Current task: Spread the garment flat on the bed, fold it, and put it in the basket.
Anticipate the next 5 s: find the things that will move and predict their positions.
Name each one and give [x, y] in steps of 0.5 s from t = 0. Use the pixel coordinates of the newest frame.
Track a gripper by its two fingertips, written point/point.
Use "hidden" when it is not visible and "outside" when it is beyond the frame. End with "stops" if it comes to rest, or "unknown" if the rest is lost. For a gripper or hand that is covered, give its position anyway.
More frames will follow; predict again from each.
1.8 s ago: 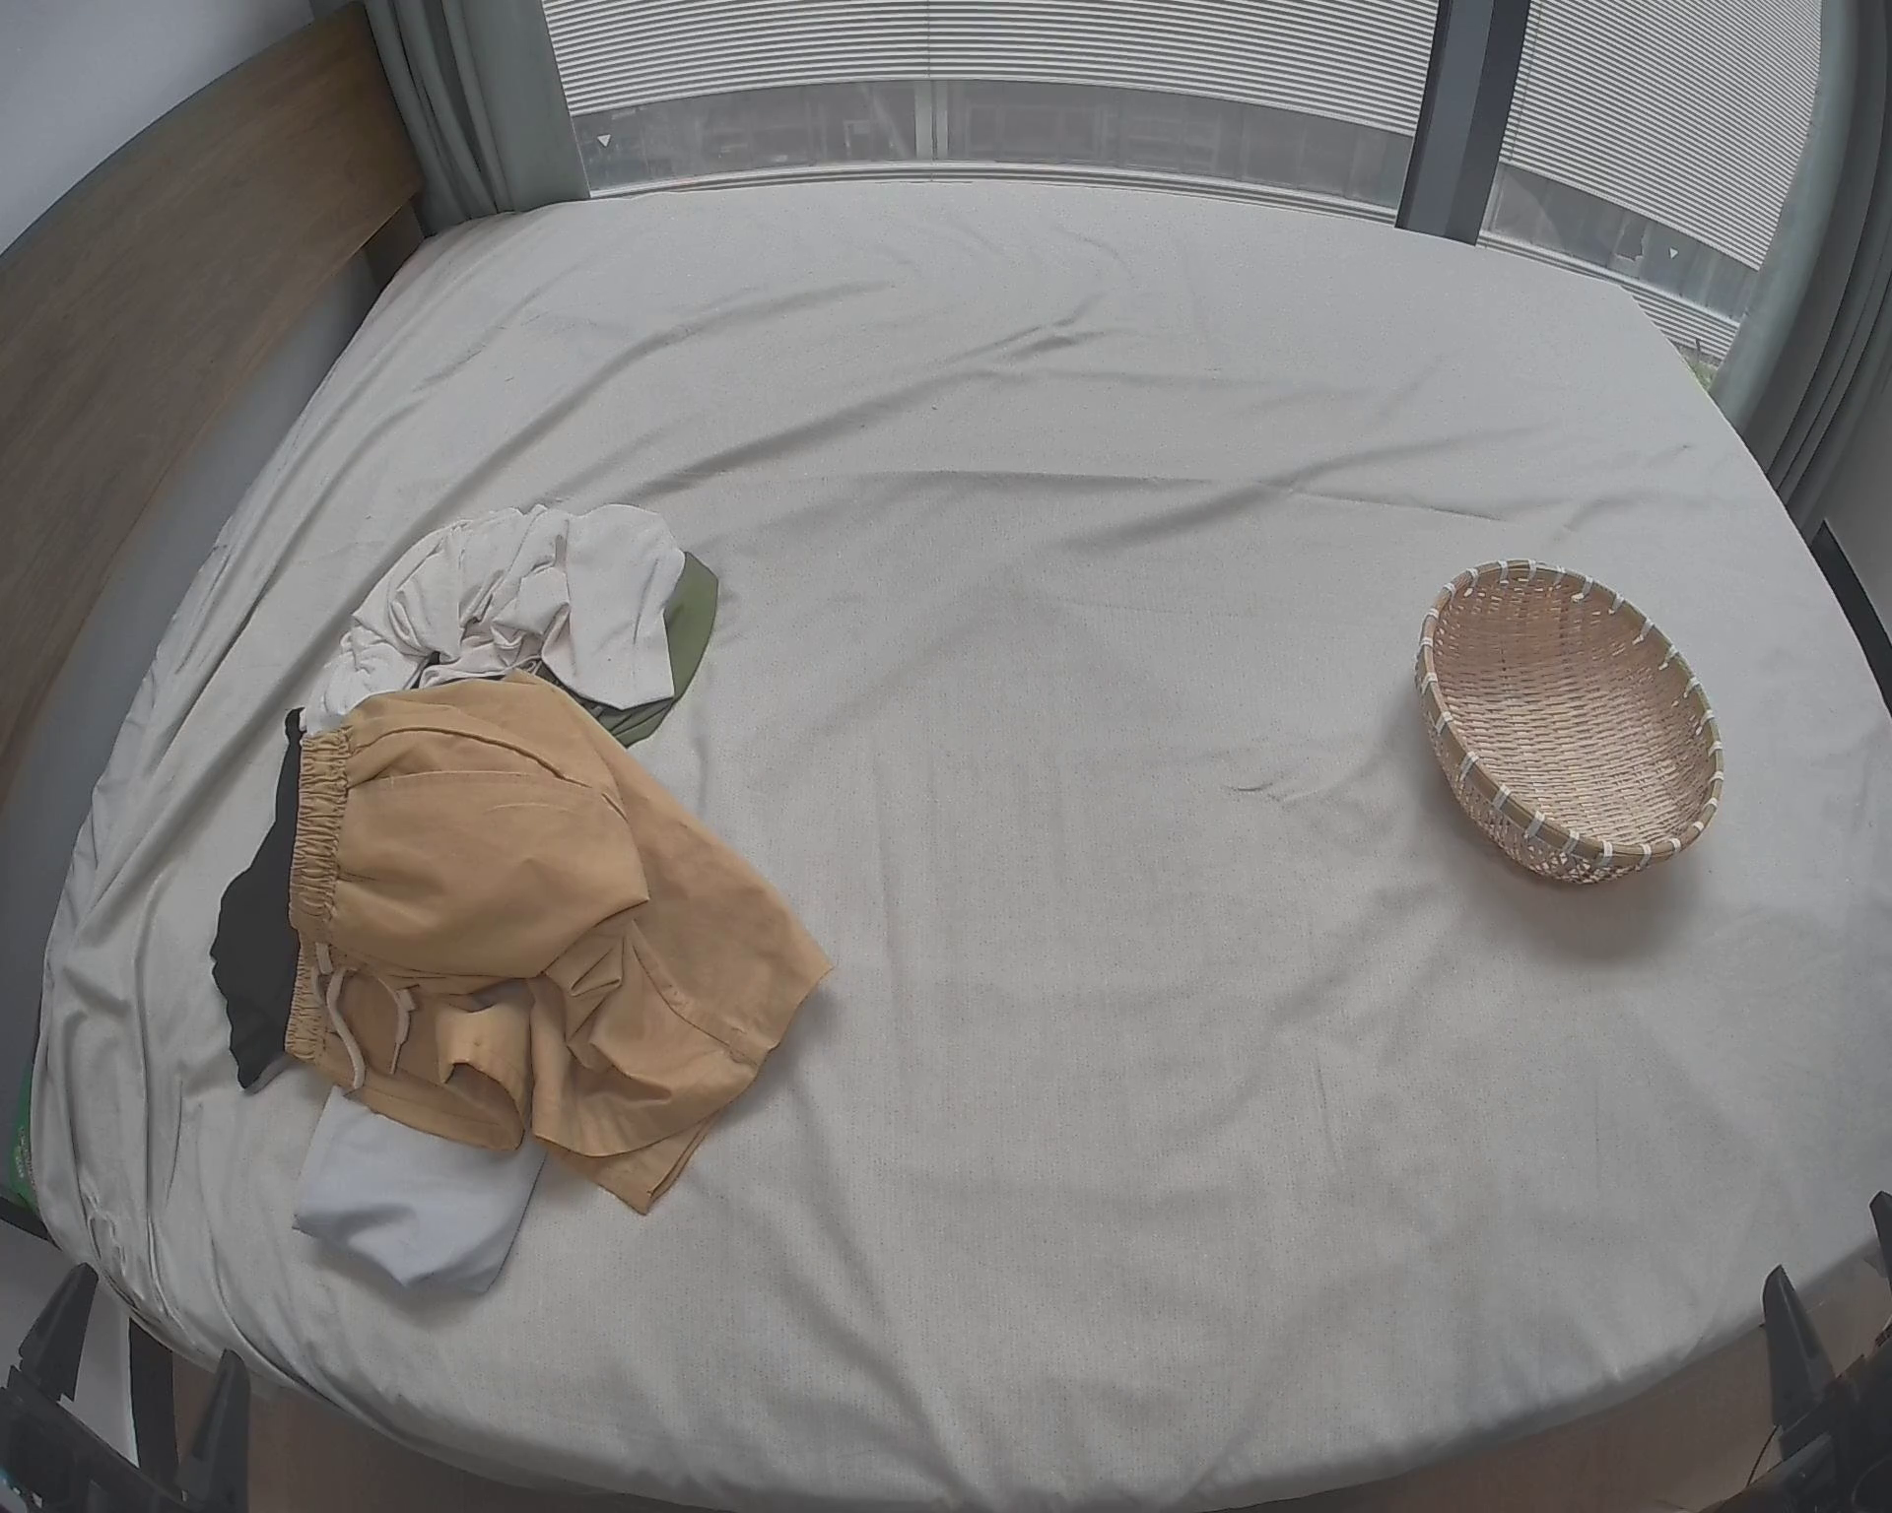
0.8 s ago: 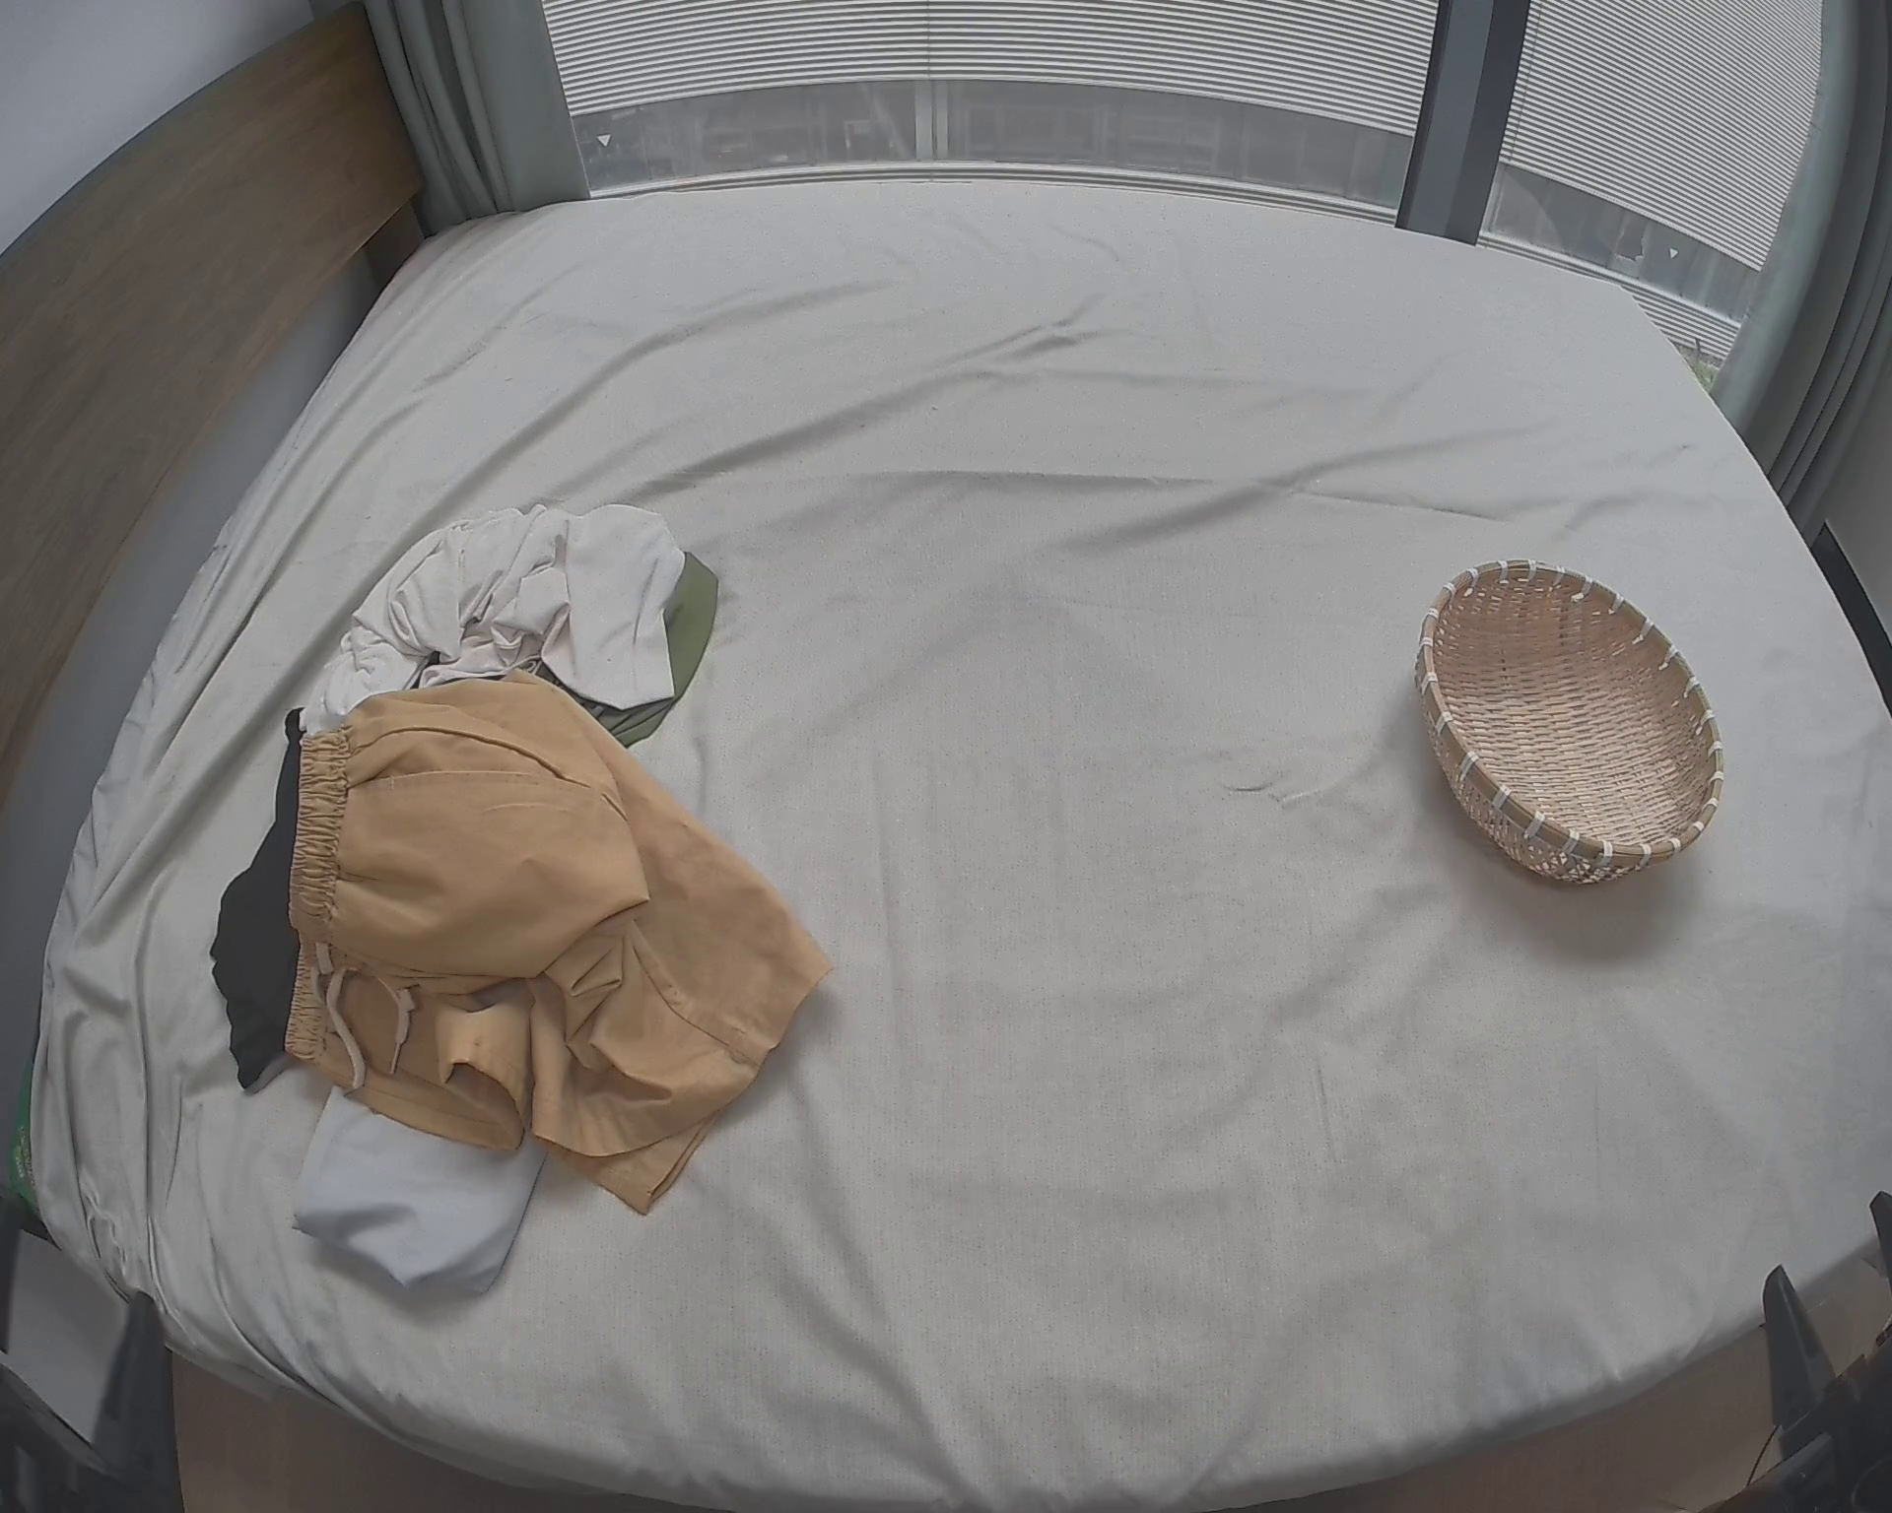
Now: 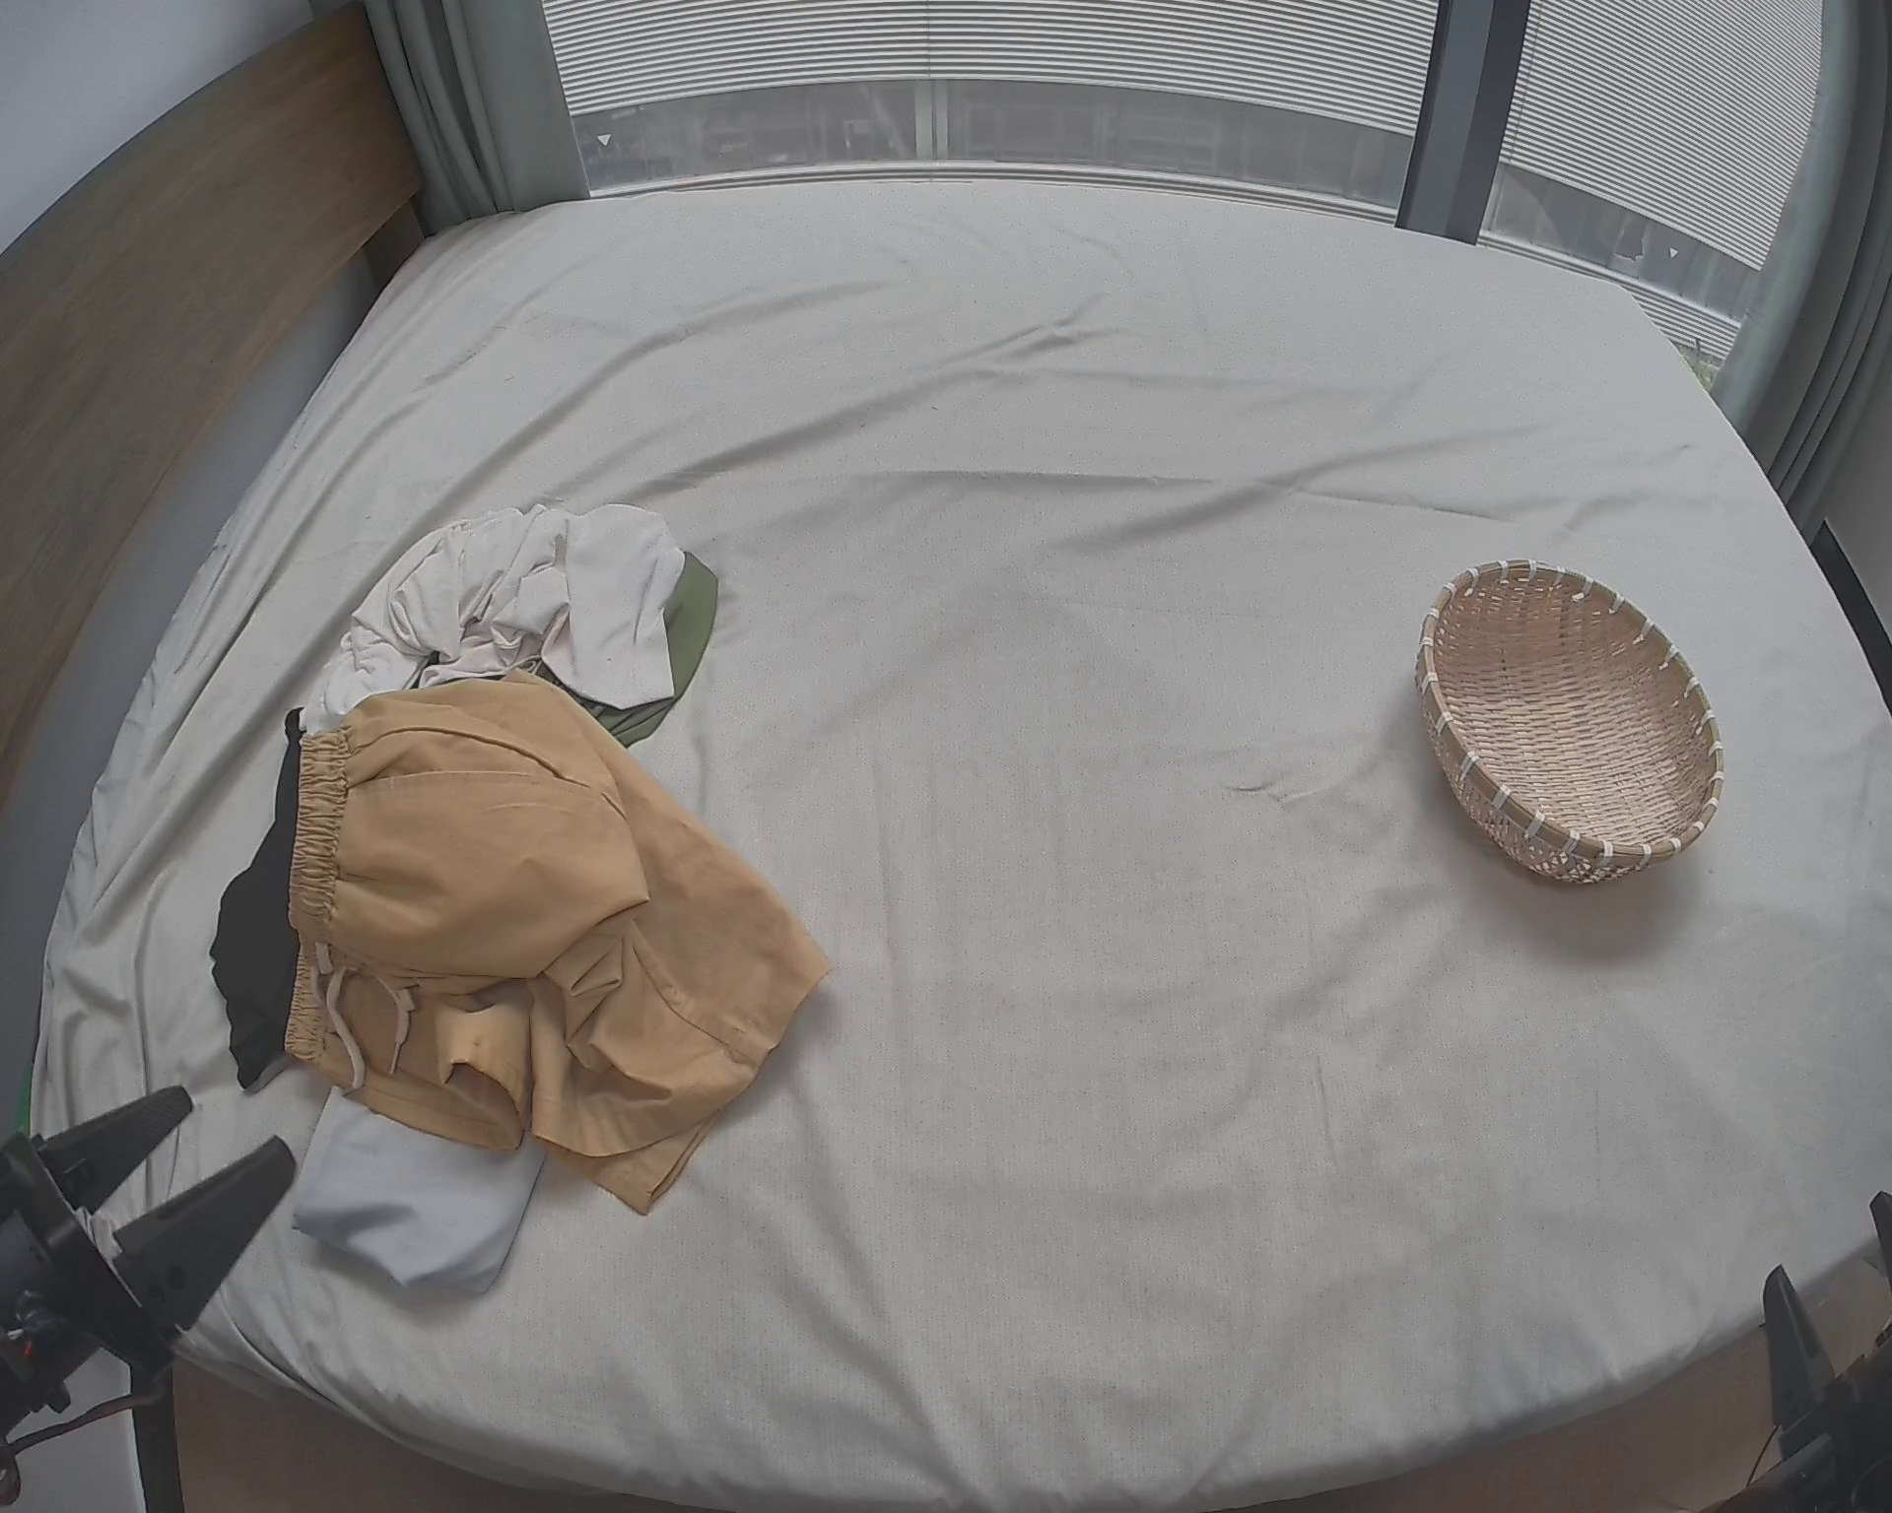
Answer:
tan drawstring shorts: [535, 931] [535, 931] [535, 931] [535, 931] [535, 931] [535, 931] [535, 931] [535, 931] [537, 928] [550, 924] [609, 938]
robot's left gripper: [197, 1097]/[293, 1152] [341, 1100]/[455, 1131] [464, 1152]/[578, 1156] [538, 1144]/[651, 1137] [559, 1185]/[672, 1168] [576, 1175]/[686, 1154] [585, 1183]/[693, 1160] [594, 1160]/[700, 1132] [626, 1126]/[697, 1107] [730, 1079]/[737, 1077] [928, 1066]/[935, 1065]

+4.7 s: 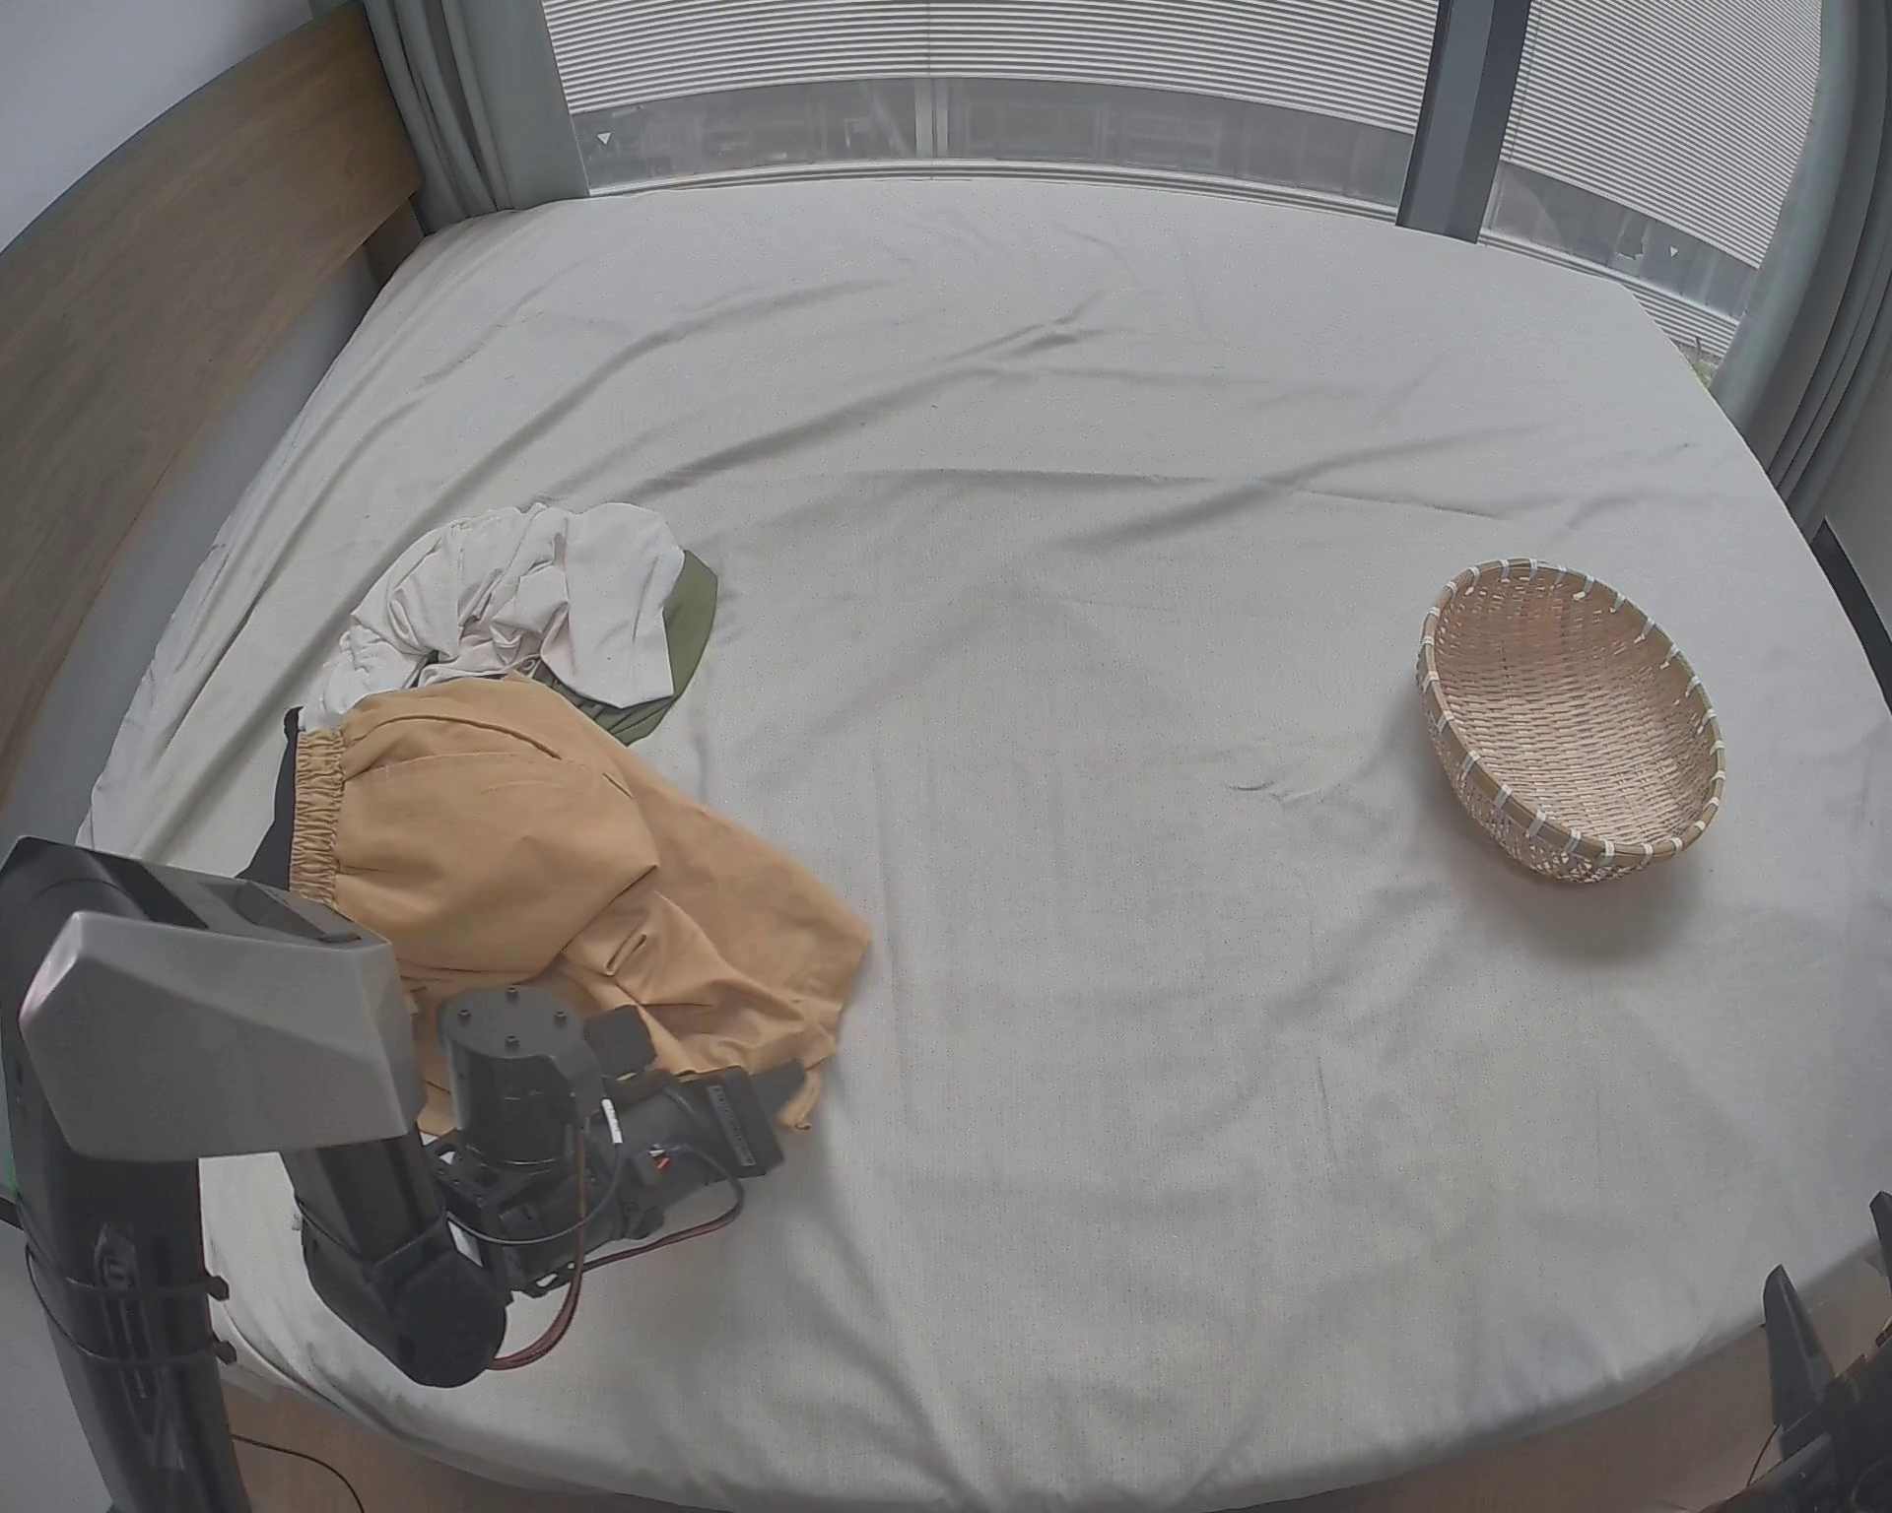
tan drawstring shorts: [556, 922] [644, 949] [766, 984] [820, 1009] [875, 1034] stops
robot's left gripper: [813, 1066]/[820, 1065] [1006, 1073]/[1014, 1073] [1156, 1047]/[1164, 1047] [1274, 1064]/[1283, 1064] [1236, 1064]/[1338, 1063] [1165, 1044]/[1320, 1037] [1041, 1017]/[1195, 1003] [797, 950]/[926, 914] [626, 997]/[733, 969] [531, 1056]/[632, 1040] [510, 1070]/[607, 1053]

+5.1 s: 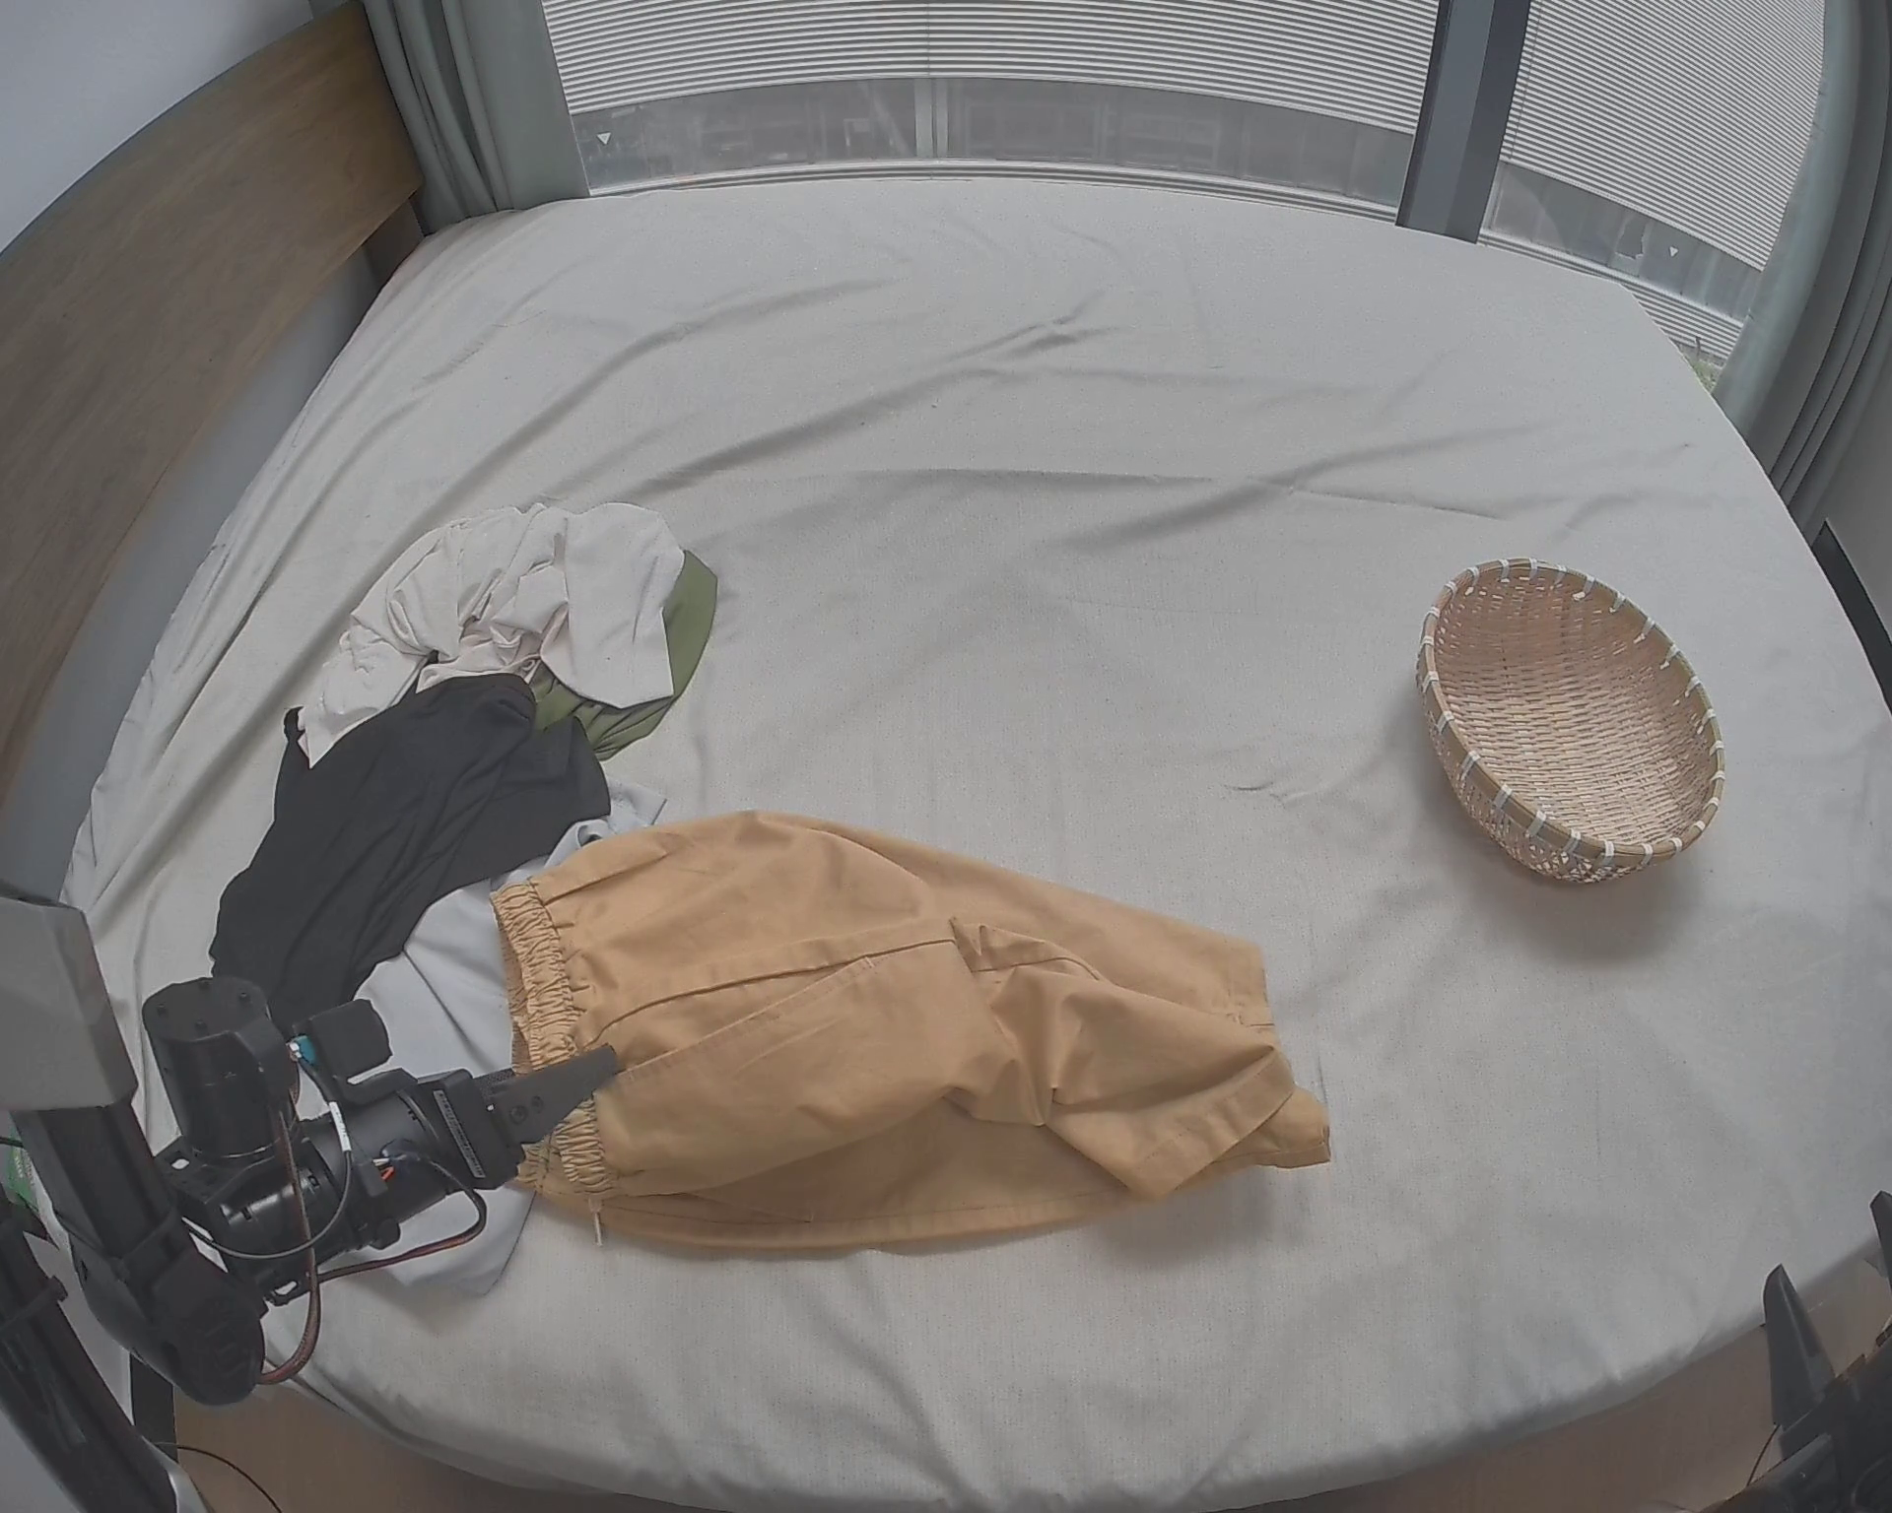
tan drawstring shorts: [878, 1037] [878, 1037] [878, 1037] [879, 1037] [882, 1035] [884, 1034] [884, 1034] [885, 1033] [906, 992] [939, 927] [971, 862]
robot's left gripper: [517, 1079]/[614, 1063] [546, 1110]/[642, 1091] [568, 1119]/[663, 1095] [572, 1128]/[671, 1108] [620, 1101]/[724, 1087] [620, 1059]/[723, 1037] [649, 1038]/[748, 1005] [685, 1012]/[691, 1010] [749, 854]/[754, 852] [868, 594]/[874, 592] [921, 373]/[926, 369]

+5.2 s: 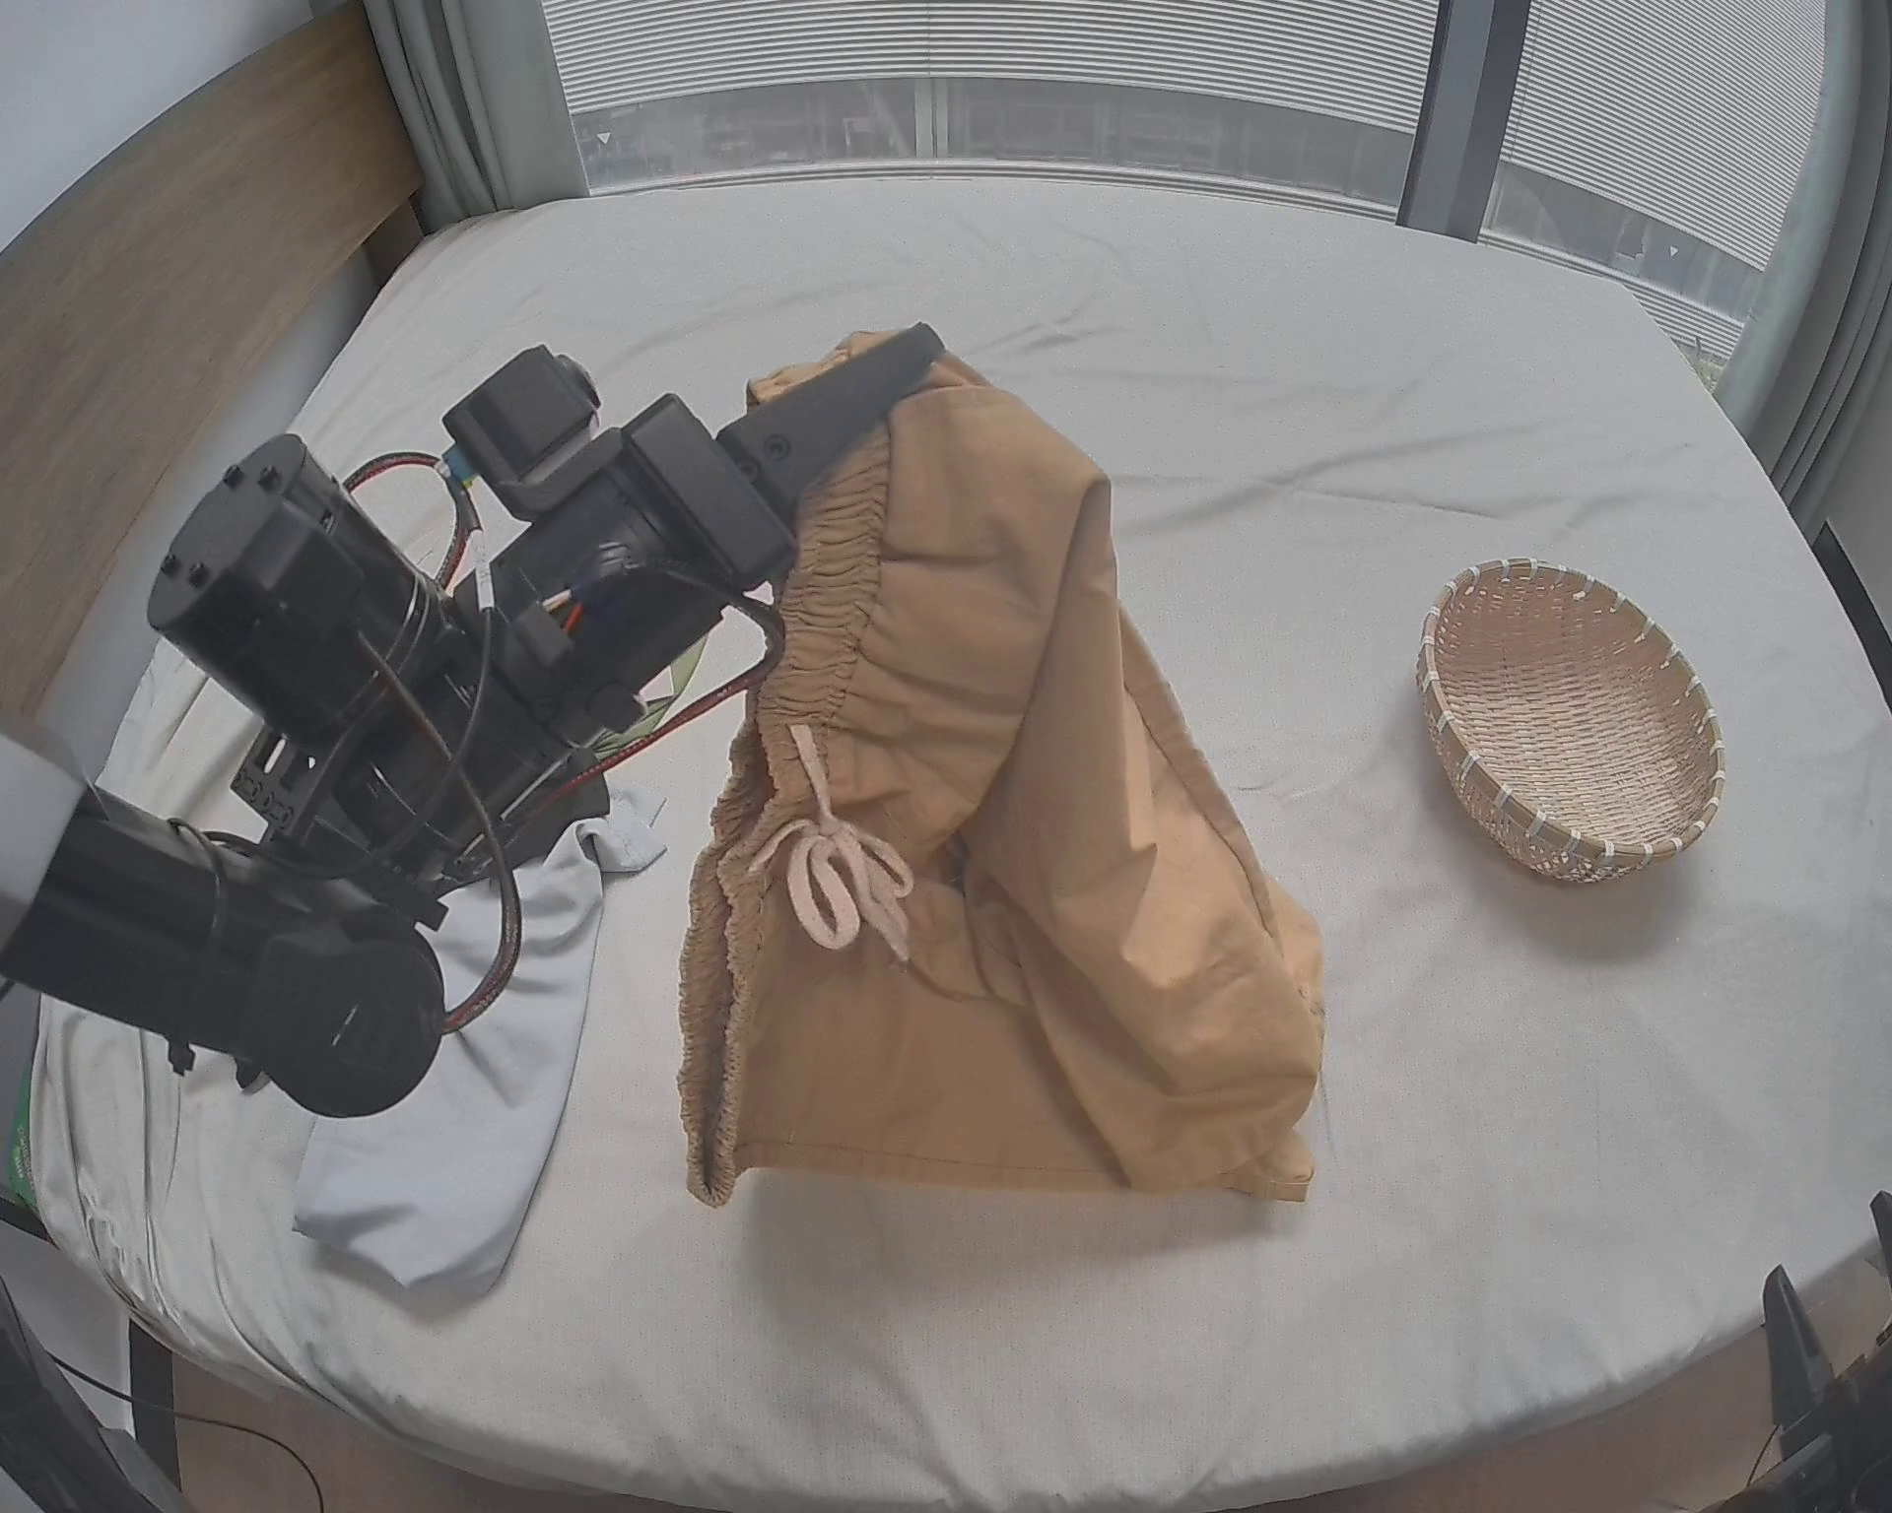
robot's left gripper: [922, 332]/[927, 327] [944, 314]/[950, 309] [953, 372]/[959, 367] [942, 345]/[948, 340] [945, 334]/[951, 329] [946, 331]/[952, 326] [943, 330]/[948, 326] [942, 332]/[947, 327] [942, 332]/[947, 327] [941, 331]/[947, 326] [927, 338]/[933, 333]
robot's right gripper: [1785, 1261]/[1883, 1191] [1785, 1261]/[1883, 1191] [1793, 1253]/[1889, 1185] [1890, 1134]/outside [1694, 995]/[1724, 1001] [1468, 954]/[1539, 988] [1365, 1029]/[1447, 1060] [1300, 1030]/[1373, 1070] [1249, 1055]/[1322, 1102] [1221, 982]/[1288, 1033] [1289, 943]/[1292, 946]

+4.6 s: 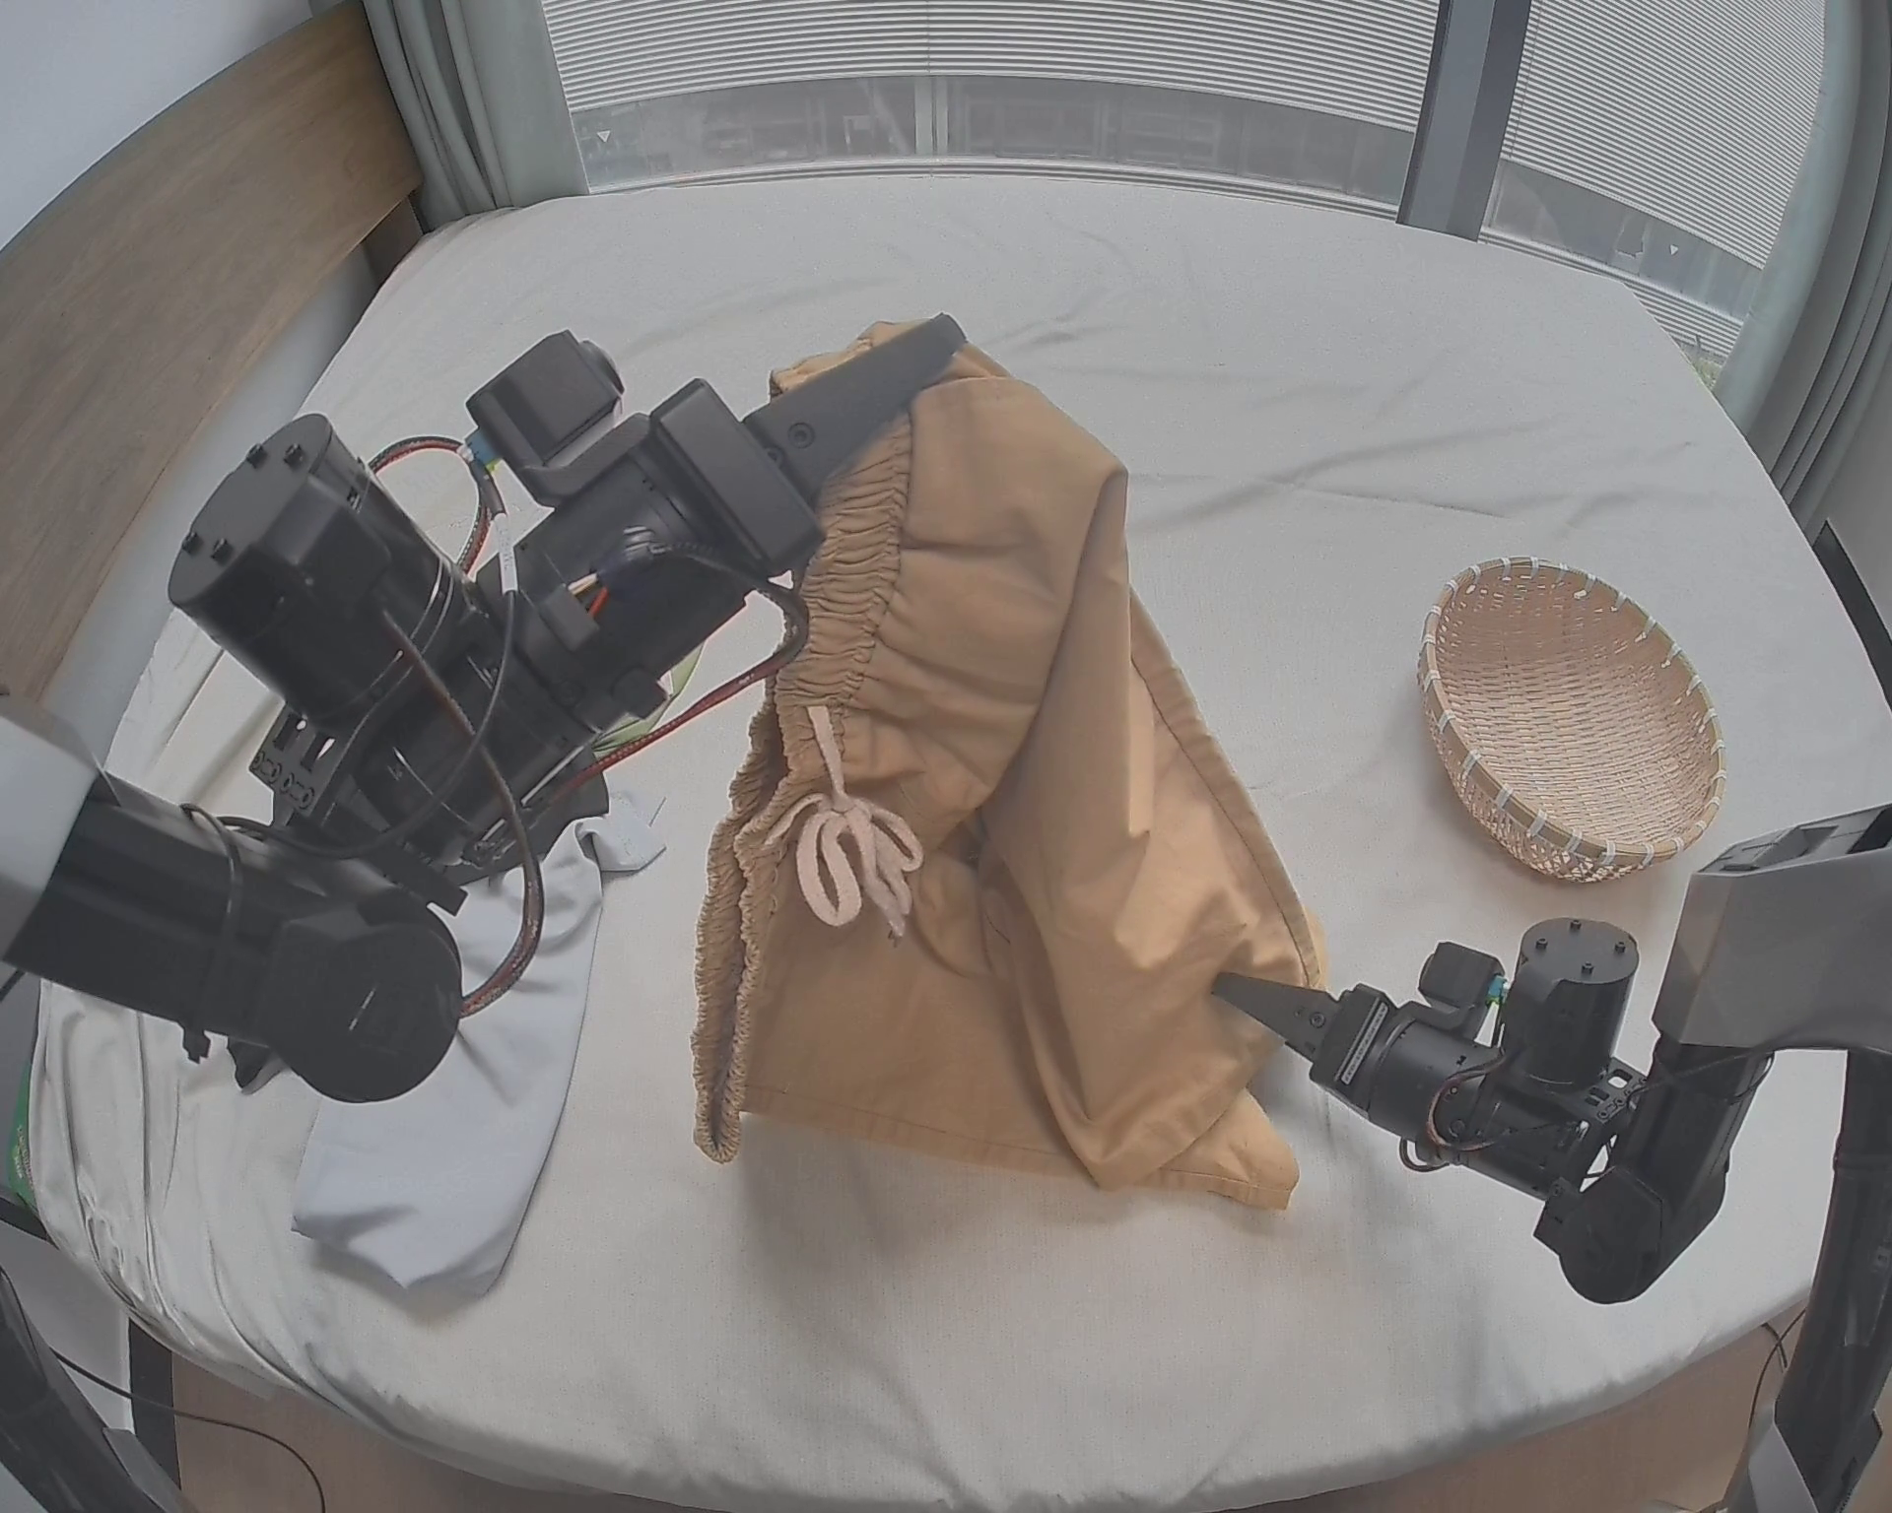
tan drawstring shorts: [993, 822] [993, 831] [993, 853] [987, 884] [965, 925] [960, 941] stops
robot's left gripper: [942, 332]/[947, 327] [913, 339]/[918, 334] [825, 468]/[831, 463] [695, 625]/[699, 621] [698, 710]/[703, 707] [710, 739]/[714, 736] [712, 729]/[716, 726] [711, 722]/[715, 720] stops
robot's right gripper: [1230, 969]/[1284, 1012] [1304, 931]/[1307, 933] [1441, 842]/[1443, 844] [1466, 800]/[1468, 802] [1377, 953]/[1379, 954] [1319, 978]/[1380, 1000] [1317, 943]/[1373, 976] [1360, 898]/[1400, 945] [1319, 890]/[1360, 940] [1288, 871]/[1335, 926] [1277, 836]/[1319, 905]

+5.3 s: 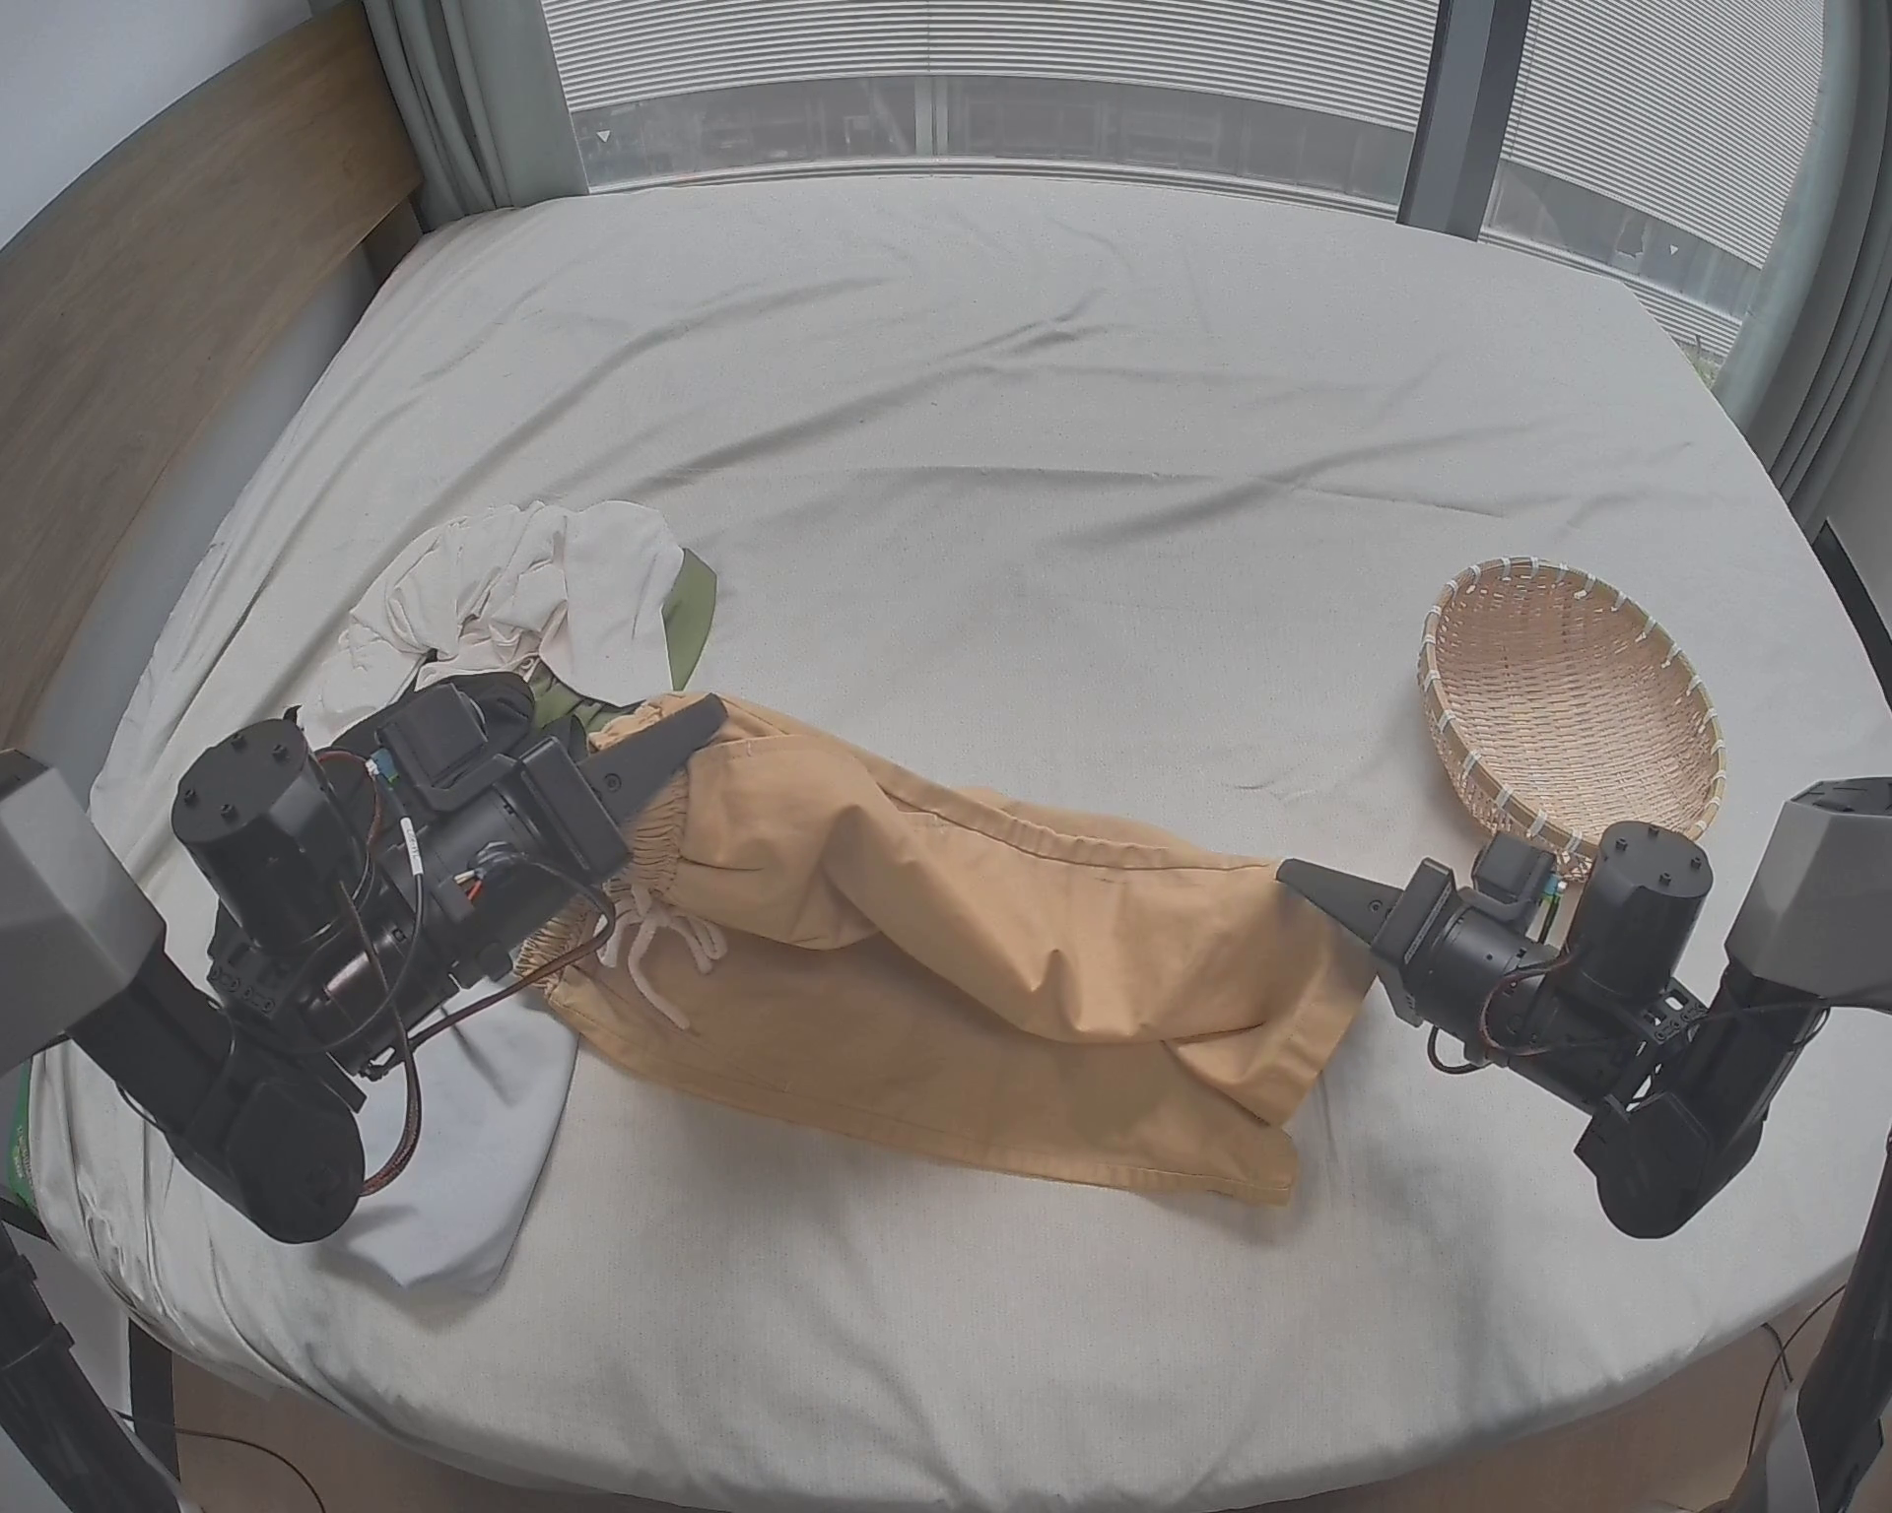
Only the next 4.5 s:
tan drawstring shorts: [949, 949] [958, 922] [970, 819] [1020, 724] [1037, 686] [1026, 721] [1011, 750] [1002, 745] [985, 739] [952, 783]
robot's left gripper: [709, 710]/[714, 707] [715, 643]/[719, 640] [735, 392]/[739, 387] [693, 274]/[696, 268] [600, 313]/[603, 308] [578, 431]/[581, 426] [588, 456]/[592, 452] [629, 411]/[633, 407] [671, 414]/[675, 411] [650, 469]/[706, 426]
robot's right gripper: [1291, 864]/[1297, 873] [1338, 771]/[1339, 775] [1424, 617]/[1425, 622] [1527, 428]/[1529, 433] [1579, 384]/[1582, 388] [1558, 452]/[1561, 455] [1494, 506]/[1497, 509] [1471, 500]/[1475, 502] [1444, 482]/[1447, 485] [1399, 449]/[1457, 492]

